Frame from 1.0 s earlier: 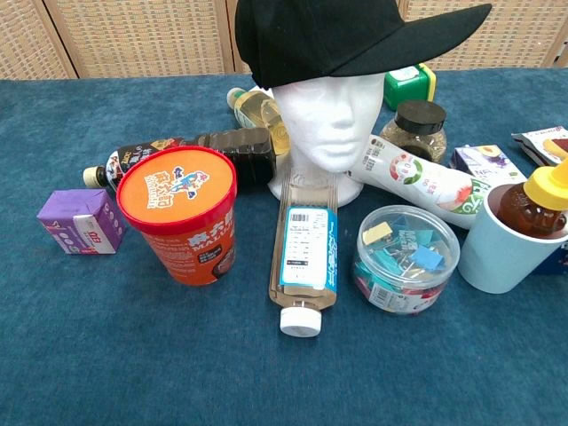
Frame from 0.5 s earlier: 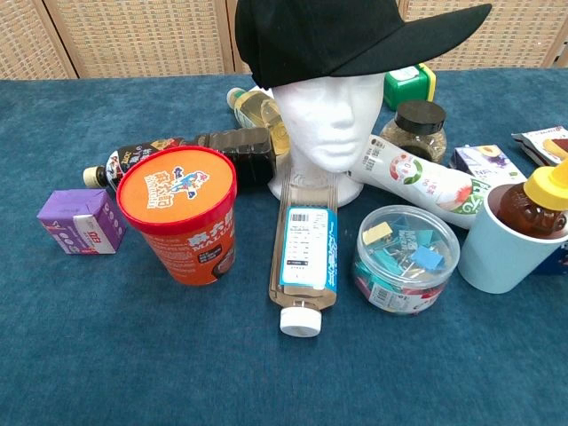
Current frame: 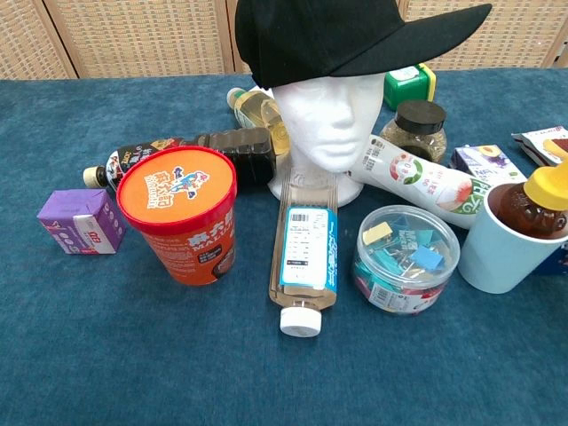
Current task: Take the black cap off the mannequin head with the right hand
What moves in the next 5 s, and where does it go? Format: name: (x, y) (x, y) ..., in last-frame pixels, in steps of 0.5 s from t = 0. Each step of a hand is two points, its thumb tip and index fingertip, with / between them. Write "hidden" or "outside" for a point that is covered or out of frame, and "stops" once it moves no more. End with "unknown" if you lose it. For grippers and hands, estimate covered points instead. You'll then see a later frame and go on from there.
black baseball cap: (346, 34) (346, 34) (346, 34) (346, 31) (351, 5) (365, 0) (413, 4) (453, 32) (463, 71) (461, 95) (452, 116)
right robot hand: outside (489, 92)/(559, 0) (441, 70)/(461, 0) (427, 51)/(415, 30) (416, 26)/(408, 13) (406, 0)/(401, 0) outside outside (478, 49)/(463, 29) (509, 90)/(469, 54) (548, 103)/(460, 45)

